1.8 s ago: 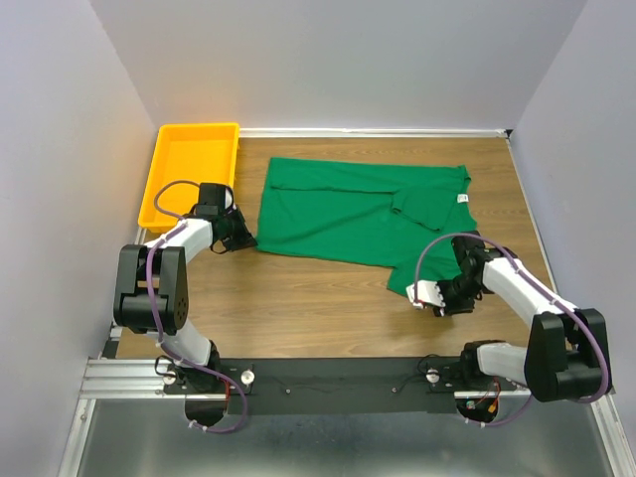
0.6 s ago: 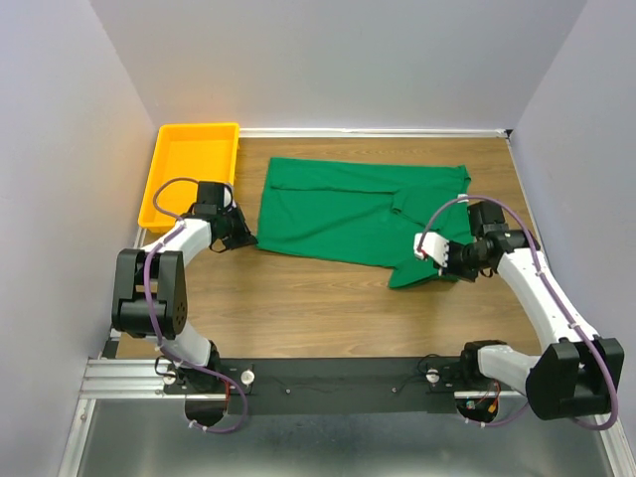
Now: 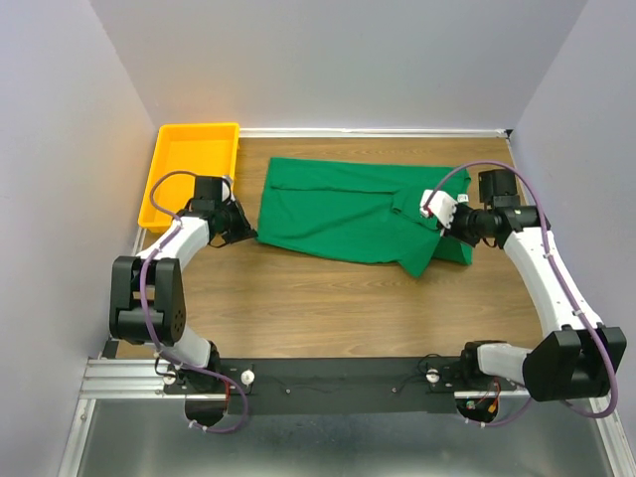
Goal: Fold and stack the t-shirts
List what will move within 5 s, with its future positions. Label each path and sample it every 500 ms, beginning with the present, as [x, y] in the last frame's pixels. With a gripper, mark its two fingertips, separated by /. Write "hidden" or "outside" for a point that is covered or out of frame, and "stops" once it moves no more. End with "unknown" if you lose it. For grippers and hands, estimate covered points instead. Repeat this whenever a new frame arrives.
robot's left gripper: [257, 233]/[257, 233] [255, 222]/[255, 222] [255, 213]/[255, 213] [256, 241]/[256, 241] [263, 249]/[263, 249] [263, 253]/[263, 253] [262, 250]/[262, 250] [265, 234]/[265, 234] stops
robot's right gripper: [450, 233]/[450, 233] [451, 214]/[451, 214] [447, 194]/[447, 194] [449, 183]/[449, 183] [477, 205]/[477, 205] [480, 251]/[480, 251] [474, 264]/[474, 264] [464, 236]/[464, 236] [460, 213]/[460, 213] [459, 201]/[459, 201] [457, 195]/[457, 195]

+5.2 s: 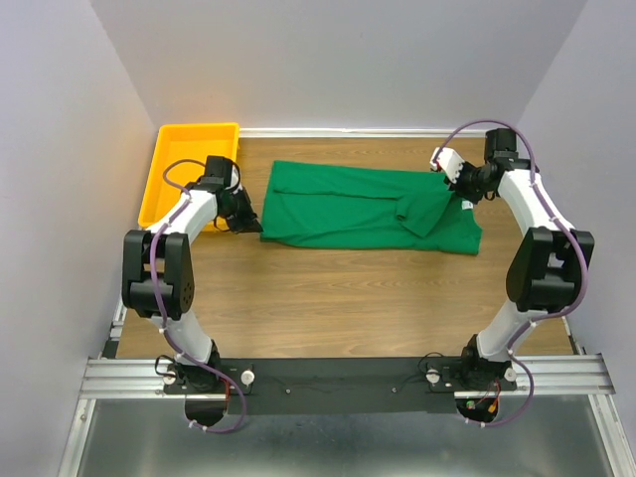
robot's left gripper: [263, 229]/[263, 229] [265, 217]/[265, 217] [266, 210]/[266, 210] [266, 206]/[266, 206] [267, 202]/[267, 202] [267, 202]/[267, 202] [259, 187]/[271, 181] [263, 208]/[272, 205] [271, 213]/[278, 210] [270, 216]/[278, 213] [268, 218]/[276, 216]
robot's right gripper: [457, 194]/[457, 194] [457, 192]/[457, 192] [458, 190]/[458, 190] [460, 186]/[460, 186] [459, 187]/[459, 187] [458, 187]/[458, 187] [458, 187]/[458, 187] [457, 185]/[457, 185] [455, 184]/[455, 184] [448, 178]/[458, 172] [441, 204]/[442, 203]

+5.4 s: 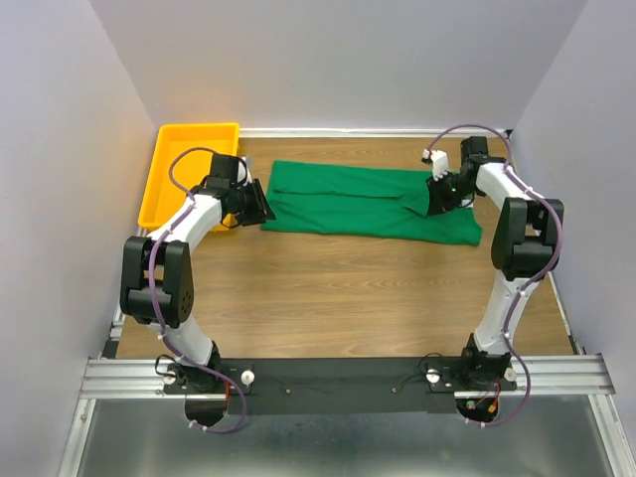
robot's left gripper: [268, 220]/[275, 217] [268, 221]/[275, 219] [266, 219]/[274, 216] [267, 222]/[274, 219] [267, 225]/[274, 222] [267, 225]/[274, 222] [267, 224]/[274, 221] [268, 230]/[275, 226] [269, 226]/[276, 222] [263, 226]/[271, 221] [264, 229]/[266, 228]
robot's right gripper: [428, 213]/[430, 212] [407, 190]/[408, 189] [403, 204]/[412, 197] [412, 213]/[422, 205] [416, 212]/[417, 211] [403, 184]/[403, 183] [396, 184]/[419, 168] [465, 220]/[484, 223] [462, 226]/[474, 231] stops

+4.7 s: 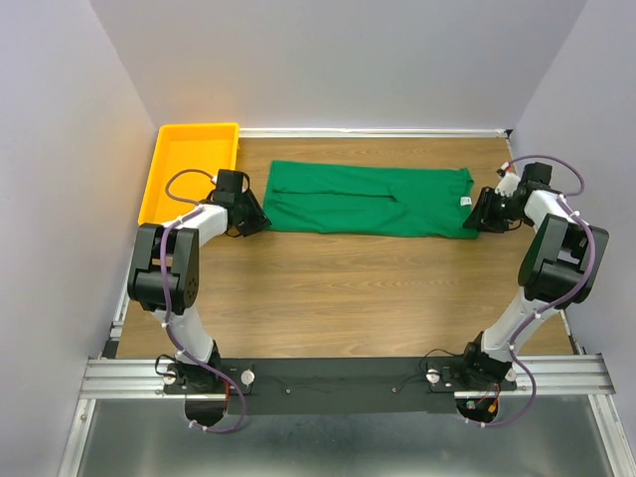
green t-shirt: [370, 200] [370, 200] [370, 200] [369, 202] [370, 211] [372, 220] [372, 220] [372, 220] [371, 220] [370, 222] [366, 230]
robot's left gripper: [263, 228]/[270, 223] [265, 228]/[265, 228] [265, 228]/[265, 228] [261, 228]/[261, 228] [260, 246]/[260, 246] [250, 233]/[265, 224] [270, 156]/[283, 154] [273, 175]/[285, 176] [270, 187]/[277, 187] [269, 192]/[269, 192] [251, 217]/[263, 217]
robot's right gripper: [464, 225]/[474, 229] [466, 225]/[474, 228] [473, 227]/[473, 227] [480, 227]/[480, 227] [485, 236]/[485, 236] [487, 232]/[514, 239] [463, 204]/[485, 207] [454, 212]/[472, 216] [452, 217]/[469, 221] [453, 216]/[471, 220] [464, 194]/[485, 201]

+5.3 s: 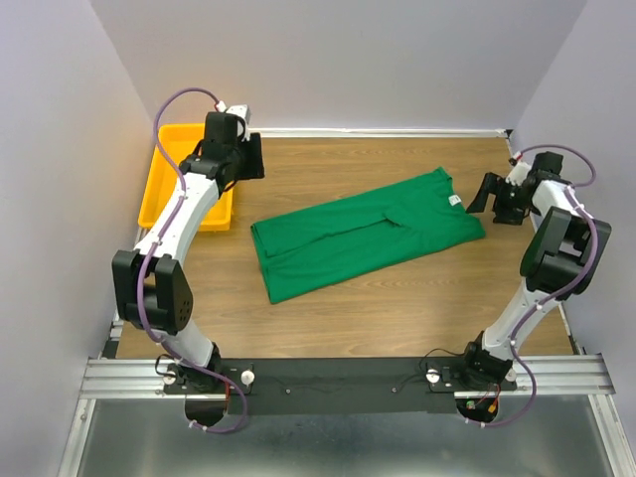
green t-shirt: [364, 235] [364, 235] [379, 232] [390, 230] [390, 230] [381, 232] [337, 239] [319, 241] [333, 236] [362, 226] [381, 220]
robot's left gripper: [245, 170]/[264, 169] [258, 164]/[276, 164] [287, 163]/[300, 165] [340, 182]/[352, 186] [357, 198]/[363, 199] [355, 204]/[355, 204] [292, 218]/[292, 218] [259, 158]/[279, 157] [242, 174]/[262, 171] [270, 185]/[288, 186] [284, 247]/[302, 246]
robot's right gripper: [468, 211]/[492, 220] [471, 226]/[481, 232] [489, 199]/[492, 201] [476, 198]/[498, 203] [467, 222]/[489, 226] [467, 220]/[490, 224] [454, 225]/[475, 228] [379, 206]/[394, 214] [386, 210]/[386, 210] [439, 186]/[454, 191] [403, 249]/[415, 221]

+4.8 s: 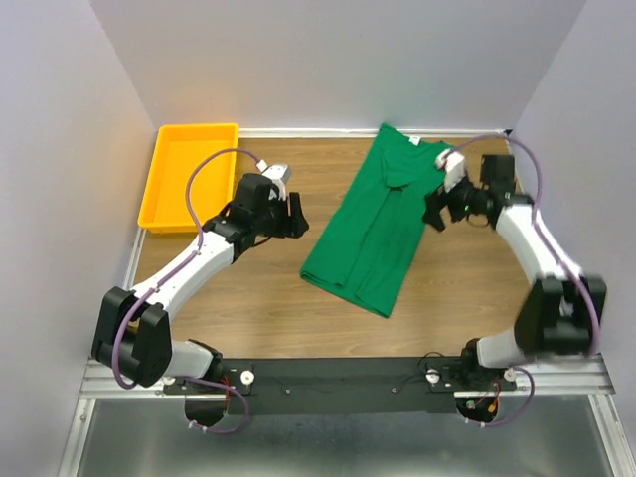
green t-shirt: [381, 220] [381, 220] [381, 220] [381, 220] [381, 220] [381, 217] [386, 205] [389, 195] [389, 193] stops
robot's left gripper: [291, 224]/[308, 226] [284, 276]/[300, 271] [296, 294]/[309, 282] [323, 276]/[324, 274] [319, 276]/[319, 276] [316, 278]/[316, 278] [350, 214]/[350, 214] [362, 182]/[362, 182] [360, 185]/[360, 185] [367, 175]/[367, 175] [368, 178]/[368, 178]
robot's right gripper: [423, 219]/[444, 200] [370, 317]/[369, 288] [375, 315]/[378, 286] [379, 316]/[380, 288] [373, 315]/[374, 290] [373, 306]/[373, 306] [380, 257]/[380, 257] [413, 217]/[413, 217] [411, 213]/[411, 213] [417, 207]/[417, 207] [419, 207]/[419, 207]

